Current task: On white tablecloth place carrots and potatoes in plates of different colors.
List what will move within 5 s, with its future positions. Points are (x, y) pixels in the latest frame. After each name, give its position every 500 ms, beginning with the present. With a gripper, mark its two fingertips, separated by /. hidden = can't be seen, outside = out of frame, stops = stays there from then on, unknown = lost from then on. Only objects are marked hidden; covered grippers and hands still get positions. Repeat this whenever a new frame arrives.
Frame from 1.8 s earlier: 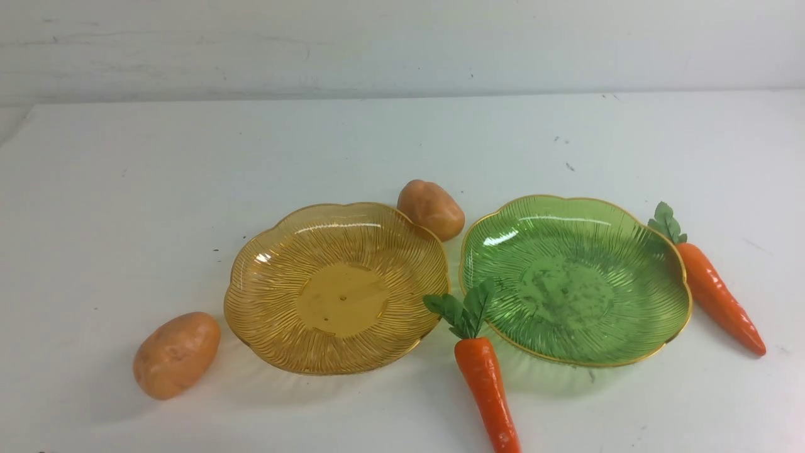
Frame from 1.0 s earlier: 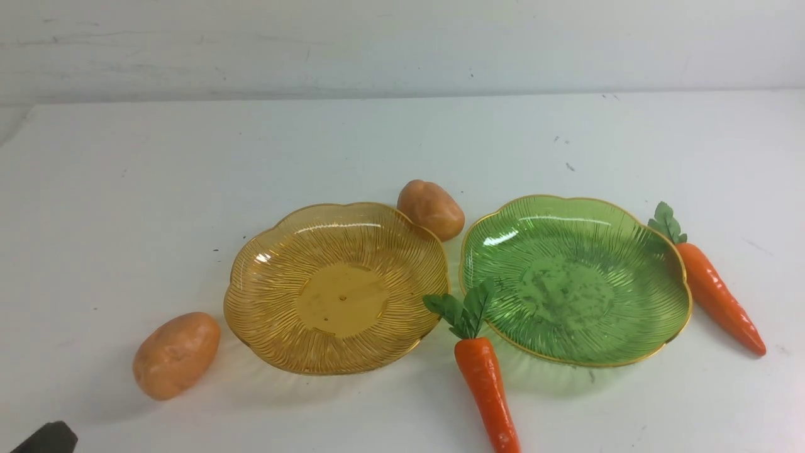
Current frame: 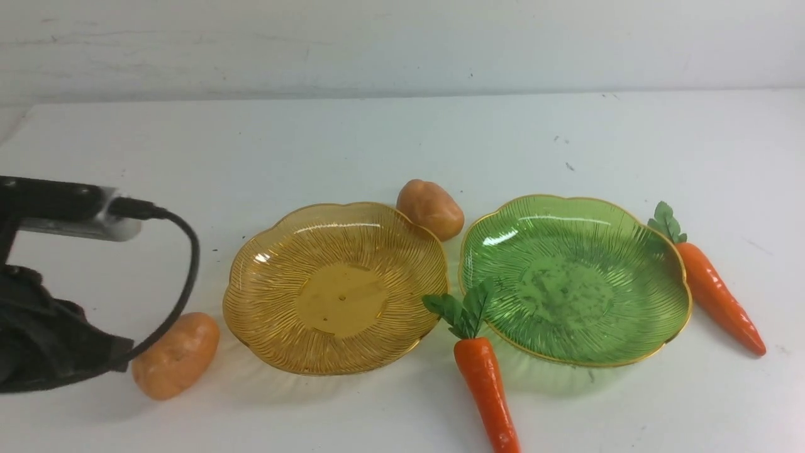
large oval potato: (176, 356) (176, 356) (176, 356) (178, 340) (221, 317) (323, 293) (345, 292) (366, 291) (363, 291) stops
carrot with spread leaves: (482, 372) (482, 372) (482, 372) (482, 372) (482, 372) (482, 372) (482, 372) (482, 372) (496, 377) (528, 333) (567, 260)
robot's left gripper: (99, 350)/(99, 350) (147, 315)/(148, 316) (151, 297)/(203, 322) (168, 342)/(214, 355) (226, 257)/(264, 257) (306, 274)/(358, 281) (298, 257)/(300, 257) (194, 245)/(194, 245) (185, 252)/(185, 252) (186, 253)/(186, 253) (185, 261)/(185, 261)
robot's right gripper: outside outside outside outside outside (756, 451)/(756, 451) outside outside/(530, 438) outside/(566, 448) (600, 285)/(629, 280) (681, 276)/(720, 271)

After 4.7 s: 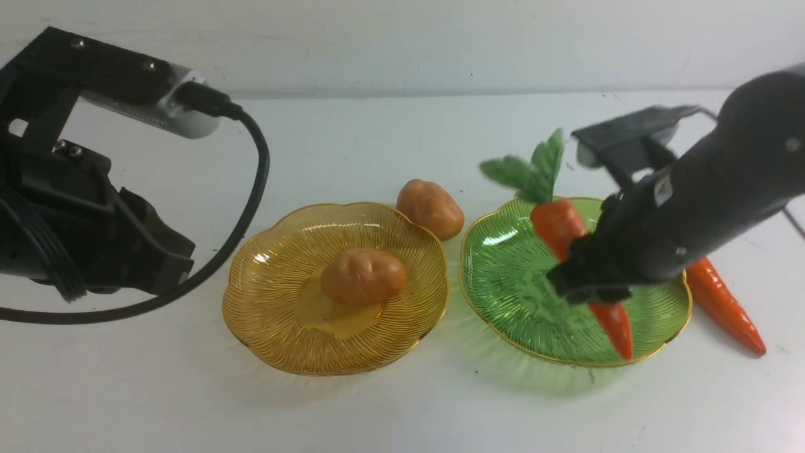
carrot with spread leaves: (571, 240) (563, 273) (563, 273) (563, 273) (563, 273) (562, 275) stops
carrot with narrow leaves: (708, 281) (708, 281) (708, 281) (708, 281) (717, 271) (683, 268) (637, 268) (591, 268) stops
robot's left gripper: (185, 261)/(185, 261) (185, 261)/(185, 261) (185, 261)/(185, 261) (184, 261)/(184, 261) (183, 260)/(183, 260) (196, 267)/(196, 267) (262, 189)/(262, 189) (406, 163)/(406, 163) (424, 171)/(437, 172) (422, 171)/(476, 173) (410, 184)/(463, 189)
robot's right gripper: (589, 295)/(635, 290) outside (746, 358)/(803, 356) (756, 364)/(784, 364) (675, 255)/(700, 259) (641, 305)/(675, 306) (633, 273)/(687, 276) (753, 177)/outside (753, 292)/outside (725, 298)/(776, 293) (726, 299)/(775, 291)

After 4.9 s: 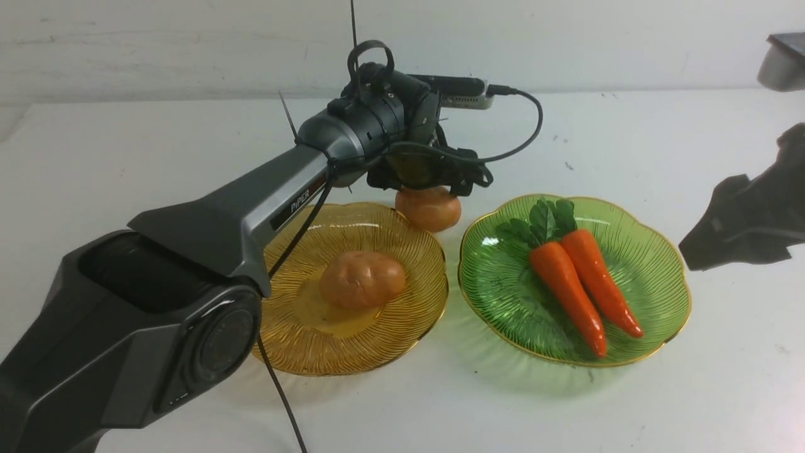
lumpy potato: (428, 206) (431, 210) (434, 214) (437, 217) (439, 215) (434, 132) (347, 196) (263, 281) (267, 291) (271, 298) (273, 299)
robot's left gripper: (410, 183)/(463, 189) (405, 169)/(451, 173) (414, 192)/(460, 193) (422, 202)/(466, 203) (424, 186)/(454, 189) (410, 16)/(448, 20) (271, 224)/(308, 234) (244, 243)/(279, 246) (237, 251)/(298, 258) (202, 157)/(203, 157) outside
robot's right gripper: (726, 299)/(775, 291) (719, 298)/(767, 291) (704, 296)/(750, 289) (704, 296)/(749, 289) (701, 295)/(746, 289) (718, 278)/(763, 270) (752, 272)/(800, 261) (747, 271)/(794, 261) (750, 268)/(795, 258) outside outside

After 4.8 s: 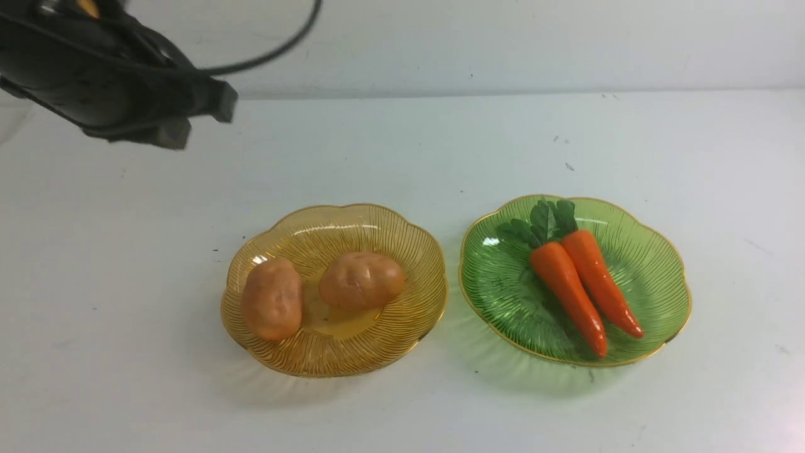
robot's left gripper: (53, 121)/(53, 121) outside outside outside outside outside outside stops

